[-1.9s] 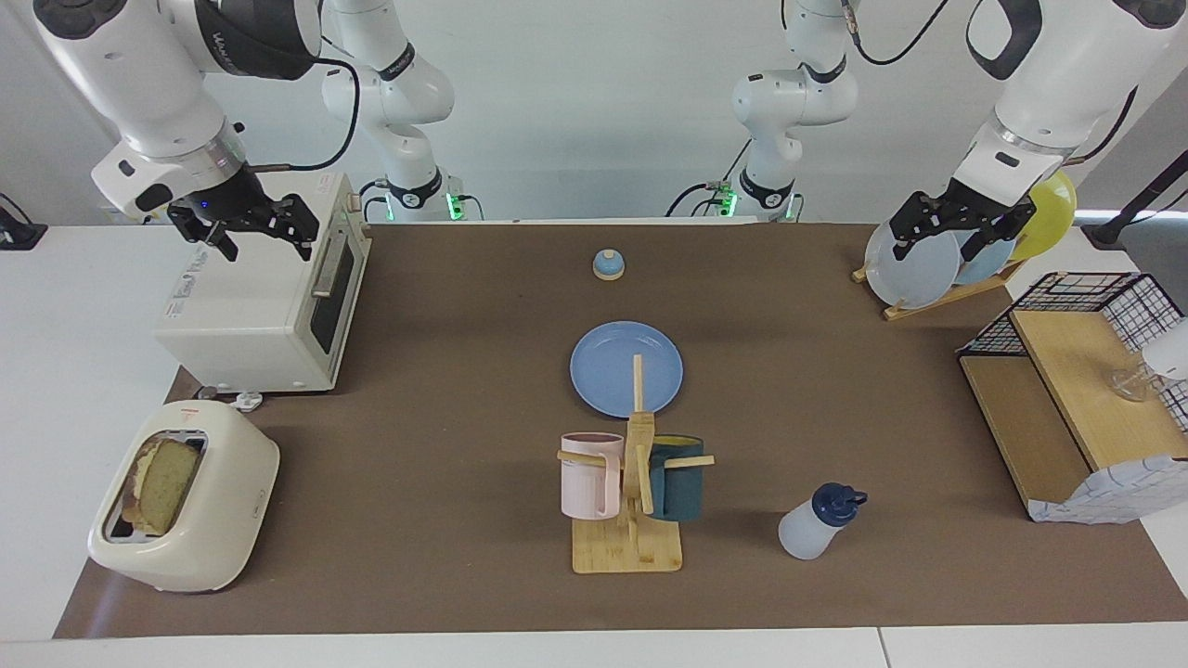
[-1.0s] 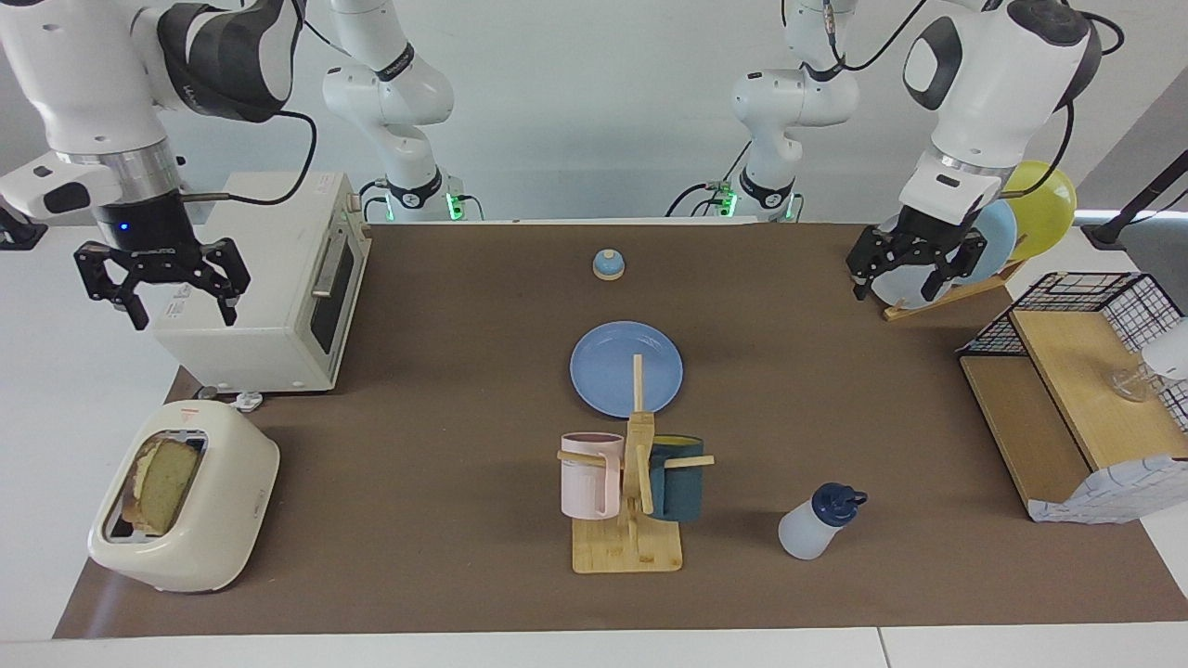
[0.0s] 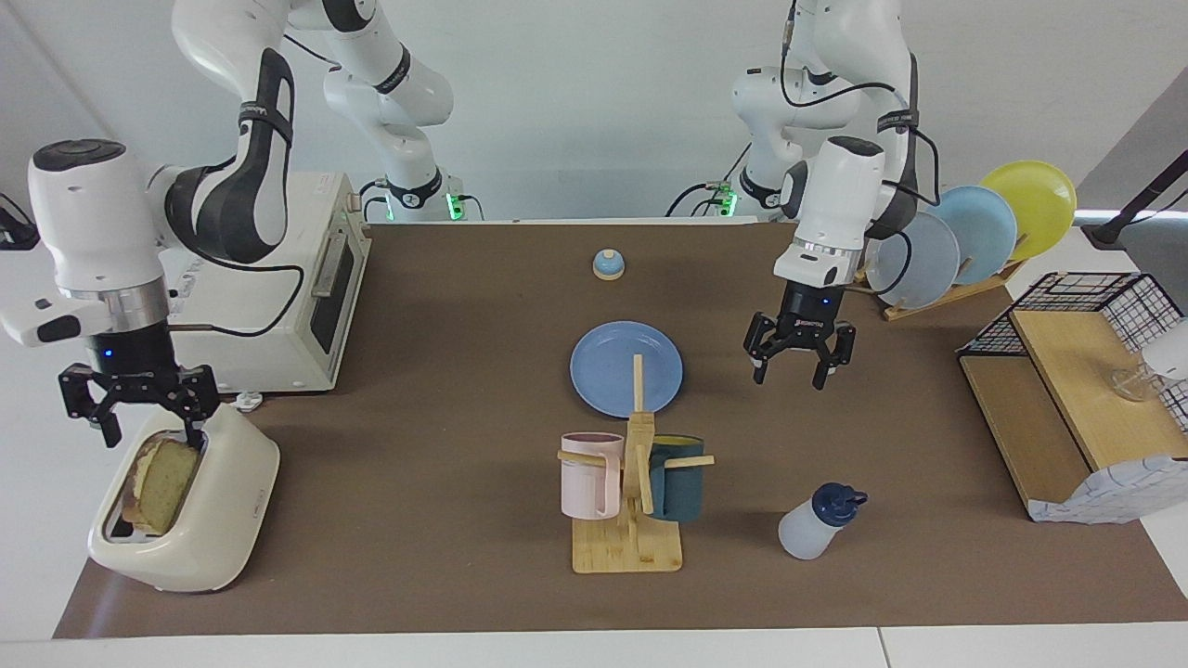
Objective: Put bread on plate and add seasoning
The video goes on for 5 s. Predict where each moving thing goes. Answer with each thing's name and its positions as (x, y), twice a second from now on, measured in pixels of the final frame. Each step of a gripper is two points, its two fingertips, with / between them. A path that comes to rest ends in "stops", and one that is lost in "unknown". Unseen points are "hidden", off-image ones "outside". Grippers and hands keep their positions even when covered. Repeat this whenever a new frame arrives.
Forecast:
slice of bread: (161, 486) (161, 486) (159, 485) (199, 449) (423, 345) (558, 317) (607, 328) (652, 339) (659, 344) stops
robot's left gripper: (764, 381)/(818, 386) (747, 414)/(800, 419) (761, 441)/(815, 443) (765, 467)/(820, 465) (779, 493)/(836, 489) (787, 503)/(843, 499) (797, 514)/(854, 509) (794, 517)/(851, 511) (793, 524)/(850, 518) (792, 535)/(849, 529) (796, 537)/(851, 532)
robot's right gripper: (116, 442)/(194, 442) (135, 461)/(175, 461) (135, 460)/(145, 460) (207, 376)/(215, 376) (431, 310)/(437, 309) (546, 291)/(550, 290) (617, 315)/(621, 314) (649, 310)/(654, 309) (655, 324)/(659, 322) stops

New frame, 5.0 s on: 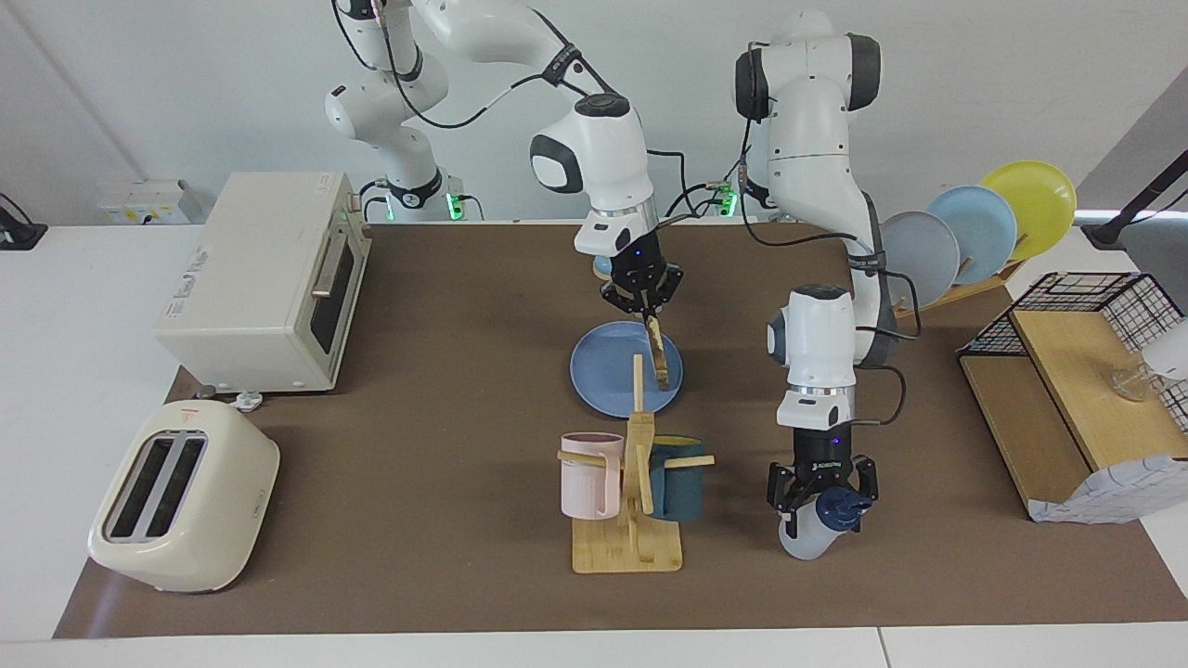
slice of bread: (657, 353) (653, 357) (645, 365) (634, 370) (623, 378) stops
seasoning bottle with blue cap: (817, 523) (817, 525) (820, 528) (828, 532) (838, 540) (841, 534) (837, 518) (833, 484) (816, 448) (810, 413) (785, 351)
robot's left gripper: (797, 537)/(852, 532) (807, 543)/(834, 540) (813, 544)/(837, 541) (816, 548)/(842, 545) (827, 557)/(853, 554) (830, 560)/(857, 558) (822, 531)/(850, 533) (814, 496)/(843, 501) (793, 457)/(822, 467) (787, 415)/(814, 430) (778, 354)/(801, 372)
robot's right gripper: (650, 329)/(654, 328) (646, 334)/(650, 333) (636, 343)/(640, 342) (607, 356)/(622, 352) (582, 351)/(633, 340) (564, 342)/(618, 334) (566, 341)/(620, 332) (567, 315)/(623, 309) (581, 305)/(634, 299) (597, 286)/(642, 285) (626, 259)/(663, 264)

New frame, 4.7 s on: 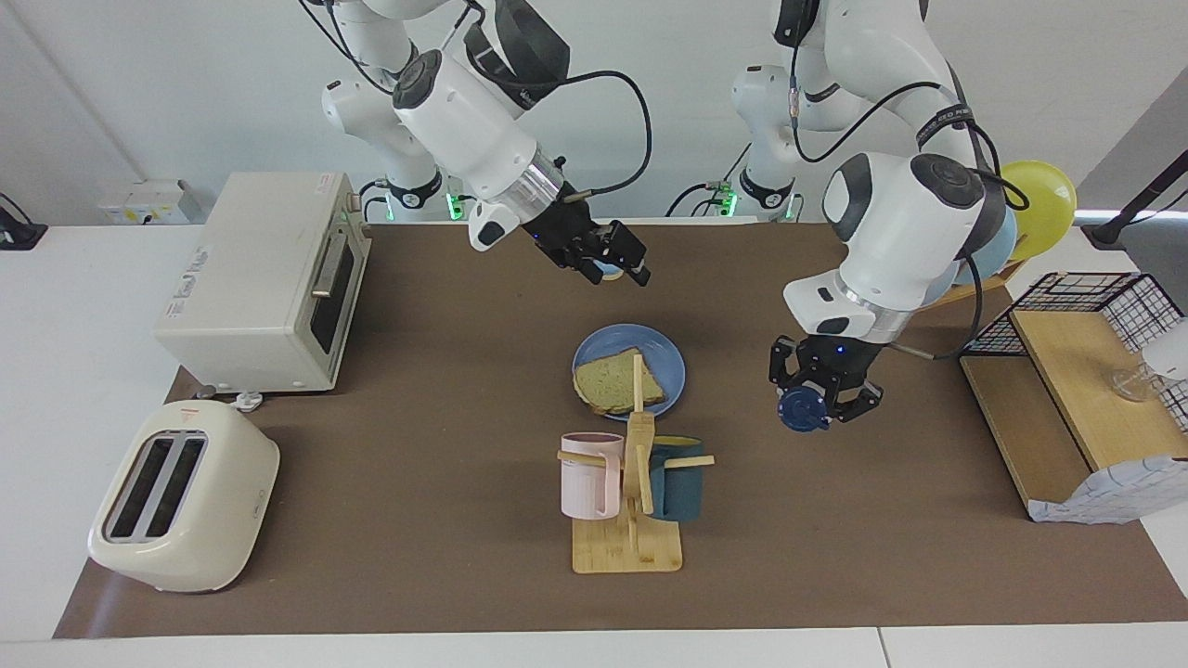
seasoning bottle with blue cap: (809, 401) (770, 321) (753, 289) (739, 276) stops
robot's left gripper: (786, 396)/(811, 412) (758, 324)/(777, 343) (735, 279)/(749, 299) (726, 272)/(738, 293) stops
robot's right gripper: (609, 273)/(651, 275) (641, 258)/(674, 268) (680, 270)/(712, 277) (683, 240)/(716, 246) (682, 245)/(713, 250) (695, 253)/(719, 256) (702, 256)/(710, 257) (703, 253)/(711, 255) (701, 252)/(708, 255) (702, 253)/(709, 255) (691, 252)/(704, 255)

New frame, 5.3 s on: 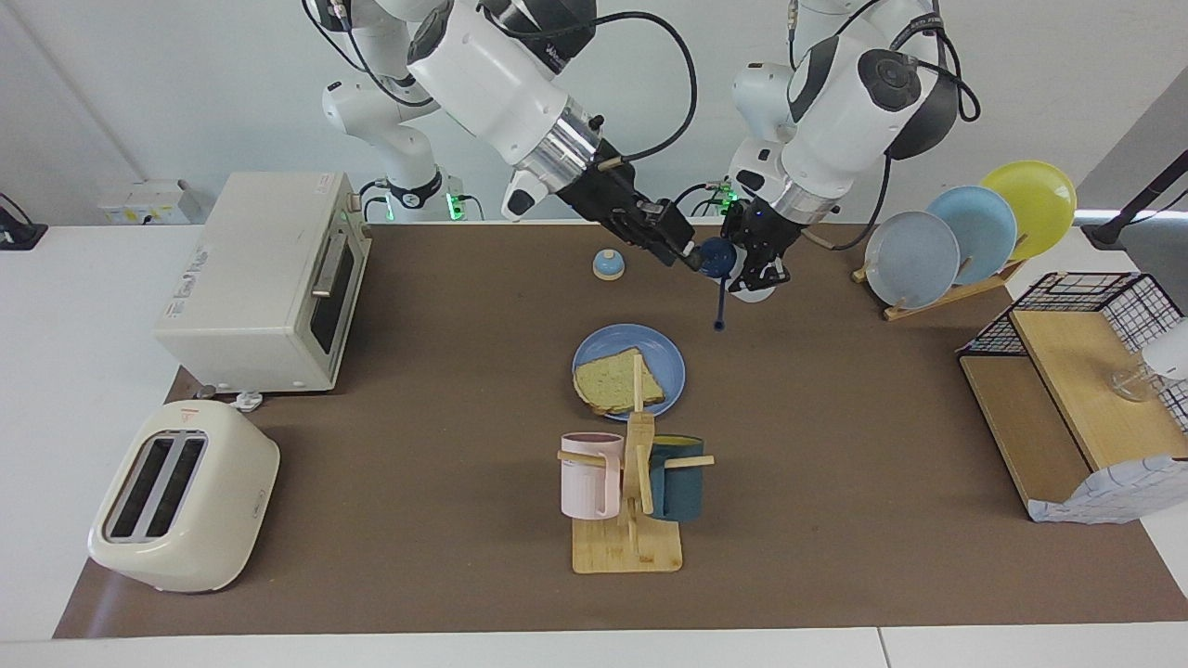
seasoning bottle with blue cap: (737, 269) (738, 269) (736, 268) (715, 270) (702, 280) (702, 297) (708, 309) (716, 317) (719, 325) (727, 324) (706, 315)
robot's left gripper: (725, 268)/(735, 289) (730, 270)/(741, 290) (724, 269)/(733, 287) (704, 269)/(712, 286) (697, 286)/(702, 302) (705, 302)/(706, 318) (721, 314)/(721, 329) (730, 314)/(729, 330) (736, 323)/(734, 339) (737, 325)/(734, 341) (705, 314)/(700, 329)
robot's right gripper: (678, 261)/(700, 264) (519, 294)/(576, 299) (349, 272)/(413, 275) (299, 231)/(365, 235) (283, 240)/(348, 245) (273, 253)/(336, 257) (246, 253)/(309, 255) stops

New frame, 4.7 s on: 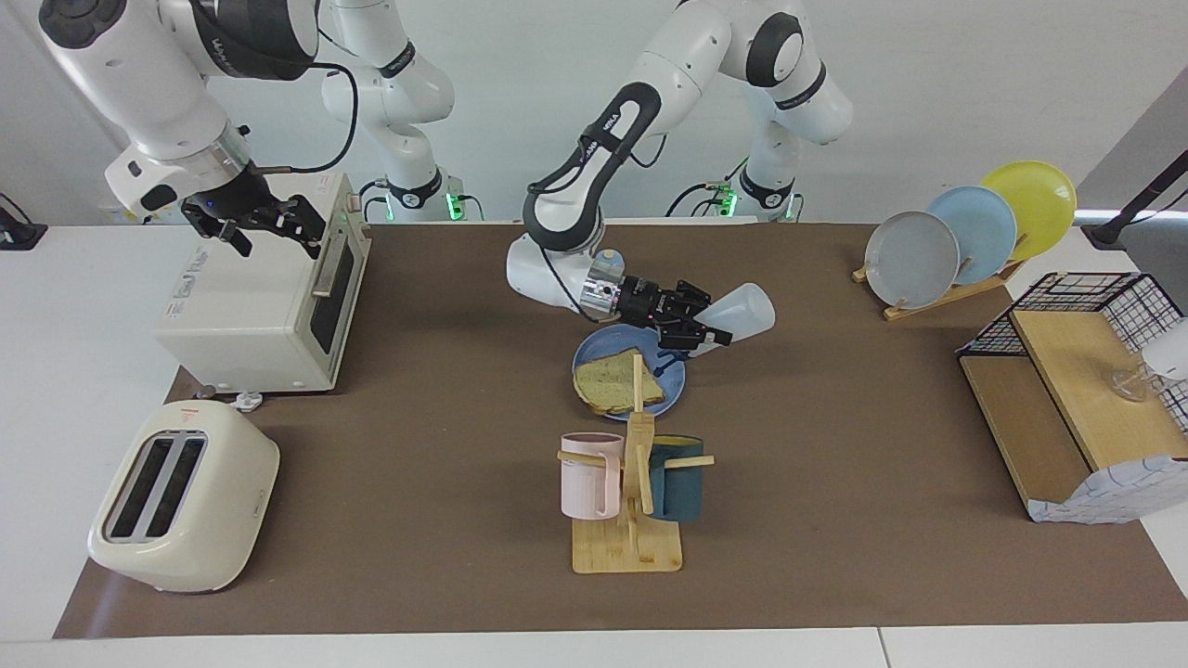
seasoning bottle with blue cap: (724, 321) (697, 312) (773, 367) (709, 334) (704, 335) (765, 364) (781, 358) (810, 378) (830, 406) (830, 440) (820, 462)
robot's left gripper: (712, 317)/(708, 332) (730, 334)/(725, 349) (784, 369)/(782, 386) (704, 332)/(697, 347) (715, 337)/(710, 352) (774, 368)/(773, 385) (789, 356)/(796, 371) (835, 357)/(856, 368) (815, 418)/(844, 426) (814, 457)/(844, 461) (809, 475)/(837, 476)

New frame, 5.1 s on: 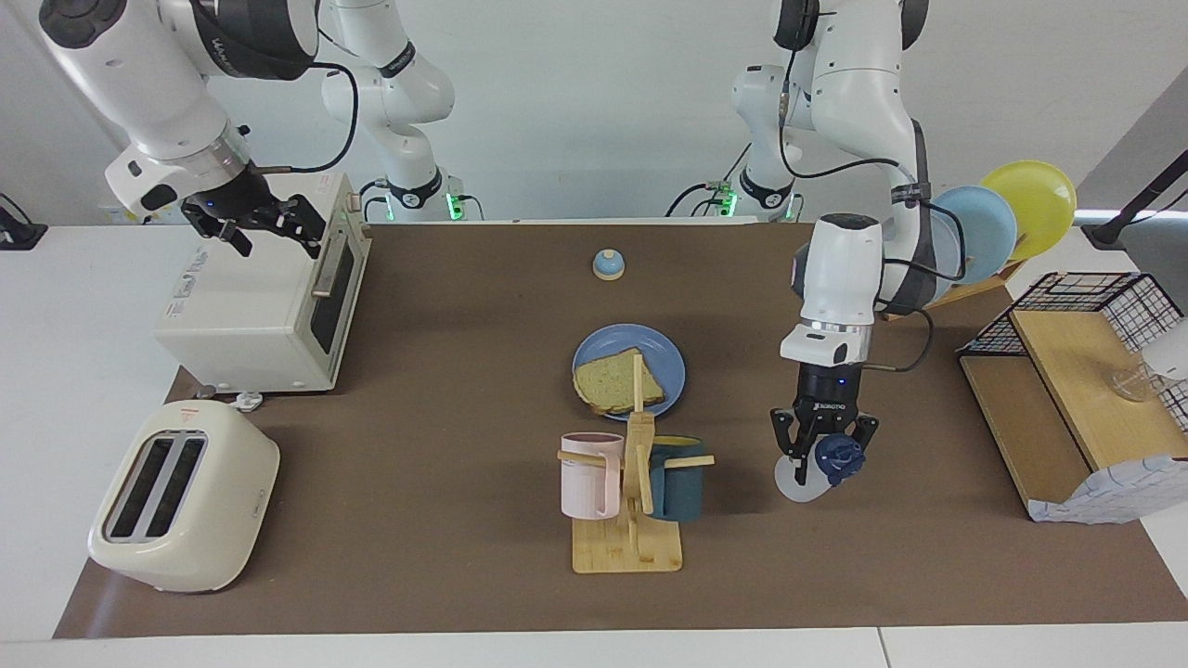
seasoning bottle with blue cap: (817, 468) (808, 492) (813, 497) (819, 501) stops
robot's left gripper: (806, 482)/(833, 483) (795, 506)/(822, 508) (803, 513)/(829, 515) (814, 518)/(841, 519) (813, 519)/(840, 520) (811, 520)/(838, 522) (808, 519)/(840, 521) (796, 511)/(855, 515) (795, 507)/(854, 511) (802, 479)/(861, 483) (771, 436)/(829, 444)

